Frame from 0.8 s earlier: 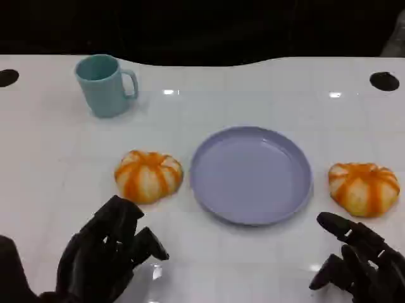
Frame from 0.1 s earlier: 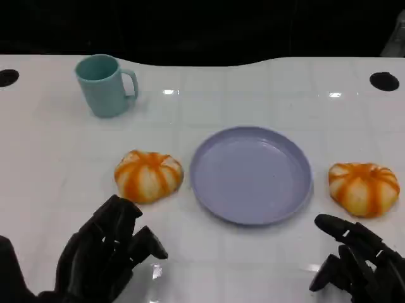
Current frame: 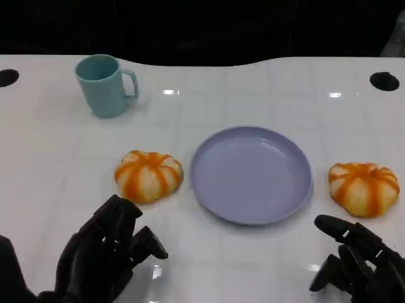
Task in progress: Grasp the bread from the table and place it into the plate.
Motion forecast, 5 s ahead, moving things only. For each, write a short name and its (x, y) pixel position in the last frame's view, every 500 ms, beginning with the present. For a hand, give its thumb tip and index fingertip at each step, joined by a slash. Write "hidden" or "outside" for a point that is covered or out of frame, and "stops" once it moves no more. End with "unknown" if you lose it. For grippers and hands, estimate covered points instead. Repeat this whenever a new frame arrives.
orange-striped bread roll: (149, 177) (149, 177) (149, 177) (149, 177) (150, 177) (151, 167) (151, 151) (167, 138) (209, 129) (242, 137) (253, 157)
left robot hand: (166, 256)/(141, 213) (165, 218)/(161, 205) (158, 215)/(169, 154) (158, 209)/(167, 139) (159, 200)/(163, 150) (159, 189)/(160, 148) (159, 175)/(157, 135) (172, 163)/(172, 123) (203, 151)/(214, 112) (231, 157)/(248, 120) (243, 177)/(259, 144)

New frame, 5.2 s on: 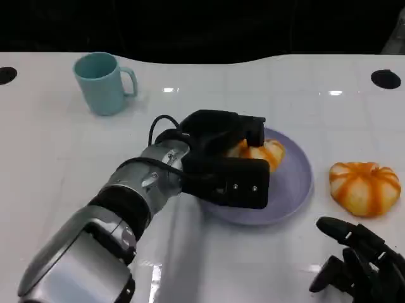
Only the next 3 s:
orange-striped bread roll: (252, 157) (252, 180) (249, 188) stops
left robot hand: (242, 177)/(257, 145) (240, 175)/(262, 132) (234, 155)/(250, 124) (209, 161)/(212, 146) (180, 209)/(161, 176) (168, 241)/(139, 201) (168, 251)/(141, 209)

